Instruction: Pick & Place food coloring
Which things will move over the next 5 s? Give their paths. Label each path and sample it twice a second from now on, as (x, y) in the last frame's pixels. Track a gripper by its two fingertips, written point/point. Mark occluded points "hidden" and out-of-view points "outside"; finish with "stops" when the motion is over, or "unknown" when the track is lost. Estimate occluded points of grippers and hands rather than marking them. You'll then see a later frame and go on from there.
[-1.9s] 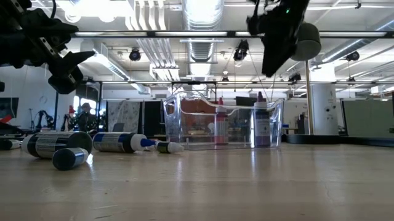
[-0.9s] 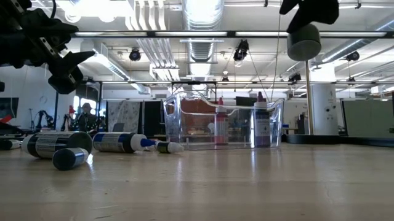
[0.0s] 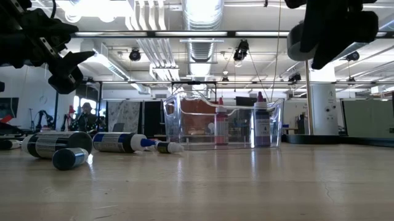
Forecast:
robot's left gripper: (90, 55)/(78, 36) (98, 42)/(92, 21) (101, 55)/(100, 39) (103, 56)/(106, 41) (61, 101)/(65, 94) (17, 132)/(21, 133) outside outside outside (13, 149)/(12, 150) (114, 87)/(116, 86)
robot's right gripper: (303, 54)/(314, 69) (288, 67)/(293, 76) (271, 84)/(276, 87) (264, 91)/(272, 94) (248, 88)/(258, 92) (250, 90)/(260, 94) (253, 92)/(262, 96) (260, 102)/(269, 105) (260, 102)/(269, 105) (258, 101)/(266, 103) (255, 93)/(264, 97)

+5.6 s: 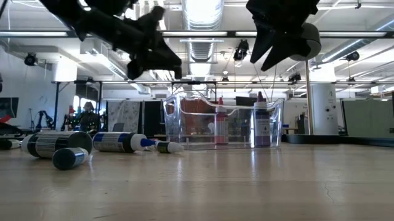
large black food coloring bottle: (55, 145) (55, 145) (55, 145) (55, 145) (57, 145) (75, 144) (83, 145) (98, 145) (108, 145) (113, 144) (117, 141)
small dark bottle with white cap: (178, 69) (186, 94) (194, 118) (203, 142) stops
robot's left gripper: (181, 65)/(182, 63) (171, 85)/(177, 81) (87, 84)/(75, 76) (54, 123)/(30, 121) (50, 144)/(26, 145) (39, 149)/(34, 149) (53, 144)/(43, 144) (78, 141)/(63, 141) (79, 147)/(66, 145) (91, 150)/(85, 146) (95, 147)/(93, 145)
robot's right gripper: (253, 63)/(262, 70) (255, 62)/(264, 70) (258, 67)/(266, 73) (264, 77)/(273, 83) (265, 78)/(274, 84) (265, 78)/(274, 84) (265, 78)/(274, 84) (265, 78)/(274, 84) (267, 79)/(275, 85) (272, 82)/(280, 87) (272, 82)/(280, 86)

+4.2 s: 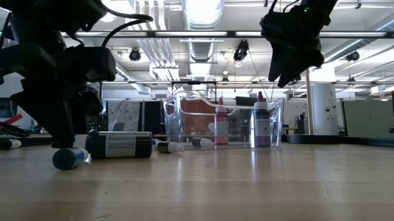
large black food coloring bottle: (111, 145) (115, 143) (72, 122) (5, 92) hidden hidden hidden (2, 120) (7, 119) (11, 119) (14, 119)
robot's left gripper: (85, 147)/(72, 144) (90, 156)/(84, 153) (65, 134)/(61, 134) outside outside outside outside outside (25, 101)/(14, 99) (54, 73)/(52, 68) (26, 62)/(39, 56)
robot's right gripper: (271, 81)/(280, 86) (272, 82)/(280, 87) (272, 82)/(280, 86) (270, 81)/(278, 86) (271, 84)/(280, 88) (276, 90)/(284, 93) (276, 91)/(284, 94) (276, 91)/(284, 94) (276, 91)/(284, 94) (277, 91)/(285, 94) (279, 93)/(286, 96)

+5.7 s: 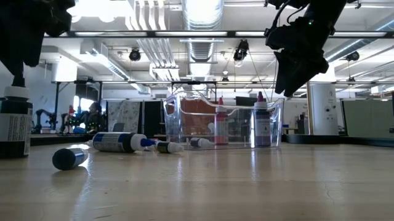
large black food coloring bottle: (14, 119) (14, 119) (14, 119) (14, 119) (14, 119) (14, 119) (60, 82) (156, 67) (184, 95) (182, 105) (180, 115)
robot's left gripper: (19, 70)/(31, 64) (29, 63)/(35, 56) (27, 64)/(33, 53) (12, 88)/(20, 85) (18, 95)/(27, 90) (13, 95)/(18, 92) (50, 68)/(53, 65) (164, 49)/(166, 46) (181, 85)/(183, 84) (176, 105)/(178, 104) (175, 108)/(179, 107)
robot's right gripper: (278, 93)/(286, 96) (277, 93)/(284, 95) (276, 92)/(284, 95) (276, 92)/(284, 95) (276, 92)/(284, 95) (276, 92)/(284, 95) (274, 86)/(282, 90) (291, 68)/(301, 73) (291, 73)/(301, 77) stops

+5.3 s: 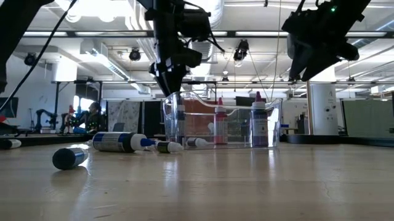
robot's left gripper: (171, 101)/(175, 101) (155, 67)/(159, 66) (112, 92)/(117, 90) (106, 93)/(112, 90) (107, 94)/(113, 91) (107, 94)/(113, 91) (133, 84)/(137, 81) (137, 89)/(138, 87) (143, 115)/(142, 113) (150, 133)/(151, 133) (146, 143)/(146, 144)
robot's right gripper: (292, 78)/(302, 80) (295, 82)/(305, 84) (292, 82)/(303, 84) (289, 83)/(300, 85) (287, 82)/(300, 85) (287, 82)/(300, 86) (283, 81)/(297, 85) stops

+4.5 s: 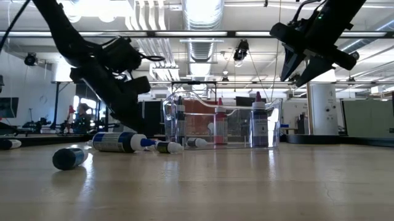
small dark bottle with white cap: (197, 142) (197, 142) (197, 142) (197, 142) (197, 142) (200, 142) (211, 141) stops
small reddish-brown bottle with white cap: (146, 143) (146, 143) (146, 141) (150, 118) (165, 66) (190, 88) (189, 143) stops
robot's left gripper: (150, 133)/(151, 133) (146, 143)/(146, 144) (146, 143)/(146, 144) (141, 122)/(142, 122) (169, 54)/(169, 53) (188, 75)/(190, 72) (129, 71)/(129, 68) (36, 101)/(37, 103) outside outside outside
robot's right gripper: (283, 81)/(296, 85) (283, 81)/(297, 86) (283, 81)/(297, 86) (283, 81)/(297, 86) (283, 81)/(296, 85) (281, 80)/(294, 85) (280, 80)/(294, 85) (281, 81)/(295, 86) (283, 85)/(297, 89) (284, 88)/(298, 92) (286, 90)/(299, 93)

